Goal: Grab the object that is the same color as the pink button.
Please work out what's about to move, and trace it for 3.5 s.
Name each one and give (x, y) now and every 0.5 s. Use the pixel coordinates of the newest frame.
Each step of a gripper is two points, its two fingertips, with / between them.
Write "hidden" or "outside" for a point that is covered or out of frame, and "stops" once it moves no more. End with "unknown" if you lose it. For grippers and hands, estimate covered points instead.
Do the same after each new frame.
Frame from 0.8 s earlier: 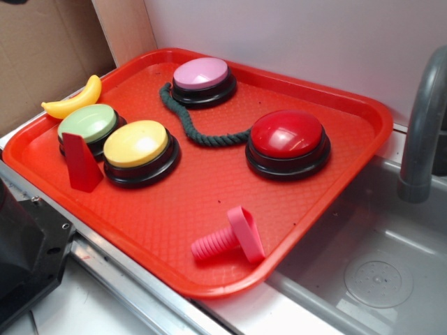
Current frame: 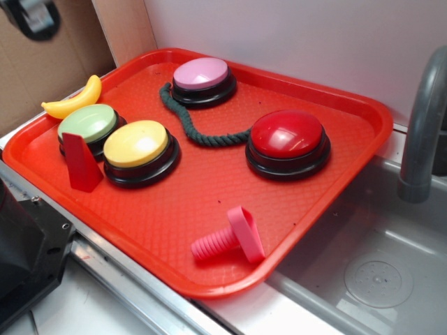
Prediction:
pink plastic toy screw: (232, 239) (232, 239) (232, 239) (233, 238) (237, 235) (241, 226) (222, 205) (183, 137)
robot's right gripper: (35, 14)/(58, 33) (132, 70)/(146, 102) (201, 138)/(214, 184) (224, 187)/(239, 236) (236, 212)/(248, 262) (241, 217)/(250, 256) (230, 219)/(237, 244) (187, 151)/(197, 171)

